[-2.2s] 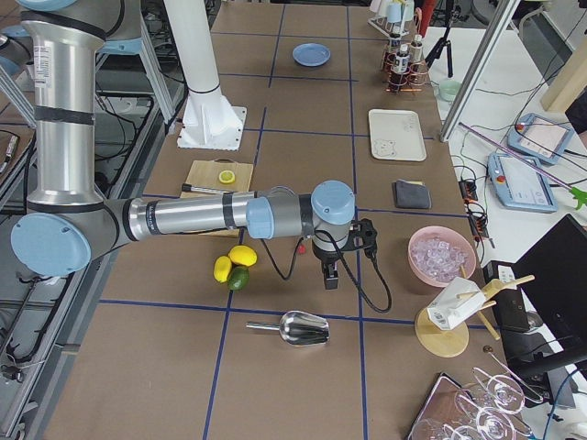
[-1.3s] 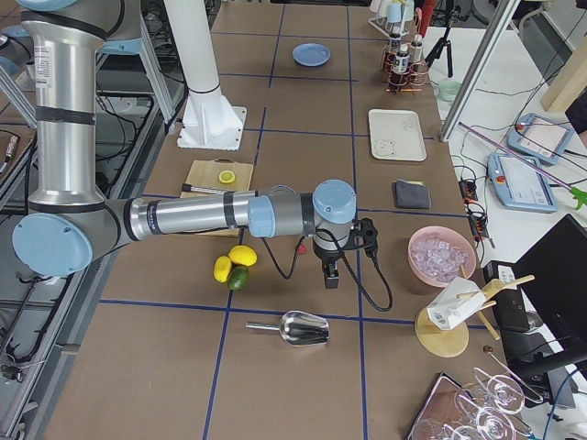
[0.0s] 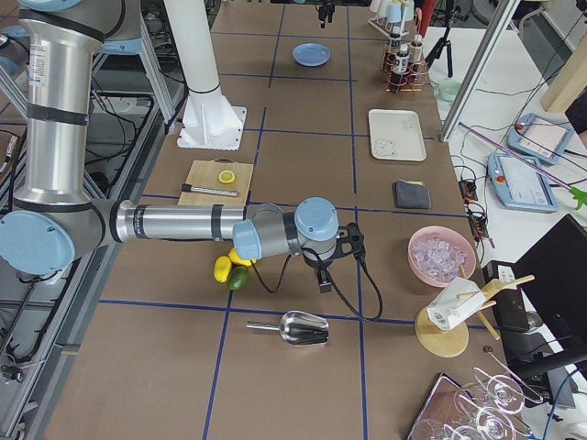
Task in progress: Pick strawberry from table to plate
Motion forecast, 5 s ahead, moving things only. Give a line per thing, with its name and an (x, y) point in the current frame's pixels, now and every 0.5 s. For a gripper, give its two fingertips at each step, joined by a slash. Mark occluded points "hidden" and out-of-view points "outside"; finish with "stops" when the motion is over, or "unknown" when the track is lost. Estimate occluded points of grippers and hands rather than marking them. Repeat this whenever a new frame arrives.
blue plate: (311, 54) (311, 54) (311, 54) (311, 54) (311, 55) (313, 58) (313, 80) (313, 106) (312, 122) (310, 129) (310, 130)
robot's left gripper: (330, 22)/(324, 28) (328, 32)/(321, 38) (325, 39)/(318, 44) (324, 43)/(318, 48) (320, 49)/(319, 49) (320, 49)/(320, 50) (329, 60)/(329, 60) (315, 97)/(315, 97) (313, 117)/(313, 117) stops

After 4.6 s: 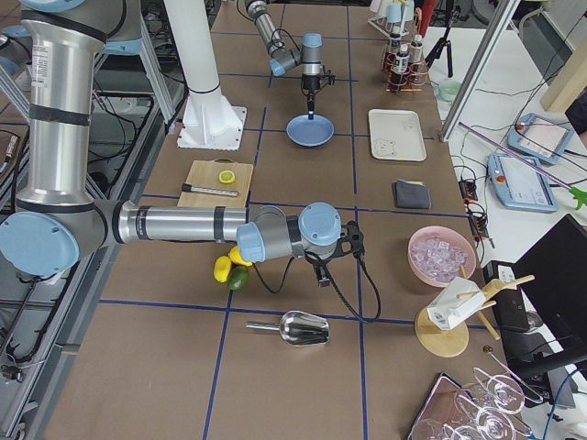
small red strawberry: hidden hidden hidden (301, 248) (301, 248) hidden hidden hidden hidden hidden (305, 182)
robot's left gripper: (311, 119)/(311, 120) (311, 119)/(311, 119) (312, 119)/(311, 119) (316, 107)/(314, 109) (320, 97)/(318, 98) stops
robot's right gripper: (315, 246)/(321, 277) (315, 246)/(321, 276) (315, 245)/(321, 275) (313, 233)/(319, 262) (306, 220)/(309, 245) (299, 226)/(301, 250) (301, 229)/(302, 251) (300, 237)/(300, 253) (299, 243)/(299, 257) (301, 245)/(301, 253) (306, 205)/(305, 212)

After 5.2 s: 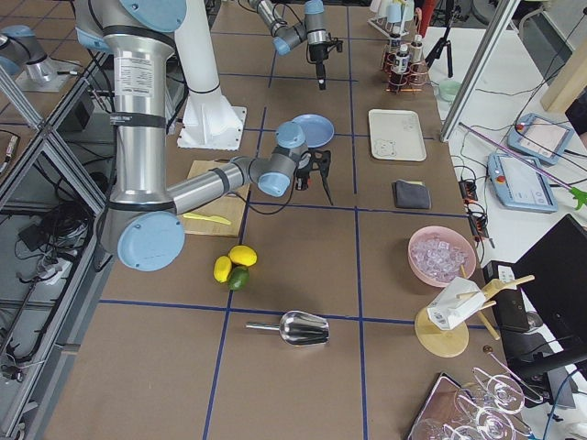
small red strawberry: (305, 182) (304, 127) (307, 122) (311, 126) (313, 129) (313, 130) hidden hidden (313, 130) stops
robot's left gripper: (324, 90)/(323, 90) (337, 66)/(335, 65) (342, 33)/(337, 35) (343, 19)/(336, 22) (343, 18)/(336, 22) (343, 18)/(336, 22) (341, 18)/(334, 22) (345, 6)/(336, 13) outside outside outside
robot's right gripper: (307, 180)/(306, 188) (305, 123)/(303, 129) (310, 117)/(307, 123) (313, 126)/(311, 131) (314, 129)/(311, 134) (315, 128)/(310, 137) (318, 120)/(312, 136) (327, 140)/(324, 159) (341, 175)/(341, 198) (336, 219)/(340, 246) (323, 242)/(330, 271)

